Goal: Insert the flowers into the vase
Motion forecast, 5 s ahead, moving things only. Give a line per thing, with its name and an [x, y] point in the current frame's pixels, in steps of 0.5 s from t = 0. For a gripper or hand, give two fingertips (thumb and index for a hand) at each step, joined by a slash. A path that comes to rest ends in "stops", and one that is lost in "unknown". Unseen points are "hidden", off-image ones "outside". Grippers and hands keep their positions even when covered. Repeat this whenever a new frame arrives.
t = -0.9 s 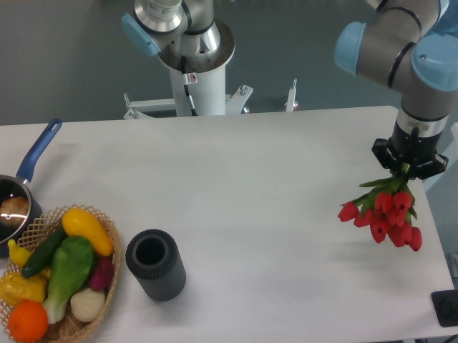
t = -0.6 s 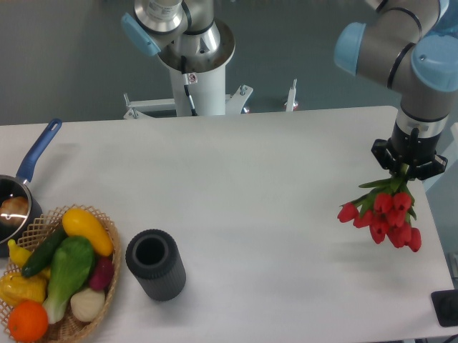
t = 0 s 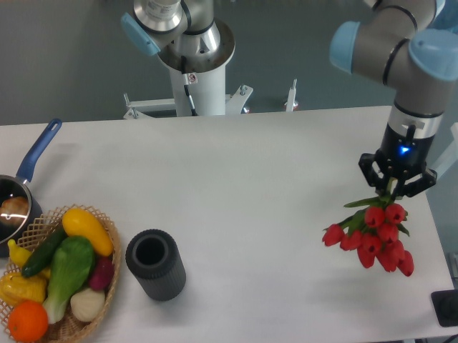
red tulip bouquet: [372, 232] [362, 230] [292, 209] [225, 191] [173, 179] [140, 196] [120, 208] [110, 221] [109, 232] [118, 239] [121, 238]
gripper: [384, 206]/[384, 206] [363, 209]/[363, 209] [296, 203]/[296, 203] [220, 195]/[220, 195] [189, 180]/[189, 180] [157, 207]/[157, 207] [141, 217]/[141, 217] [131, 226]/[131, 226] [130, 235]/[130, 235] [139, 243]/[139, 243] [141, 242]/[141, 242]

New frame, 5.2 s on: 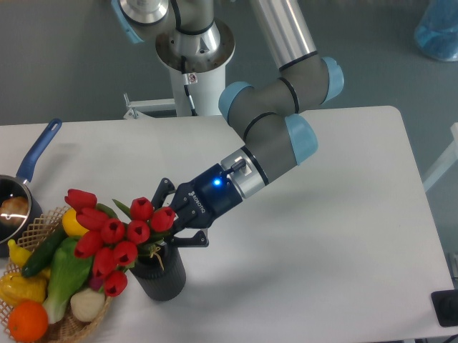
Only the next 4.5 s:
red tulip bouquet: [122, 238] [122, 239] [120, 239] [125, 248] [132, 238] [139, 229] [143, 223] [143, 222] [154, 211] [189, 180]
dark ribbed vase: [156, 265] [156, 265] [156, 265] [157, 265] [158, 266] [158, 265] [159, 265] [159, 264] [168, 254] [196, 227]
human hand: outside outside outside outside outside outside outside outside [190, 281]/[146, 262] [213, 258]/[172, 232]
gripper: [141, 242]/[141, 242] [142, 243]/[141, 242] [147, 252]/[139, 237] [150, 254]/[138, 232] [164, 252]/[150, 229] [173, 243]/[158, 221] [203, 245]/[180, 215] [259, 236]/[224, 203] [334, 227]/[292, 202] [378, 225]/[335, 207]

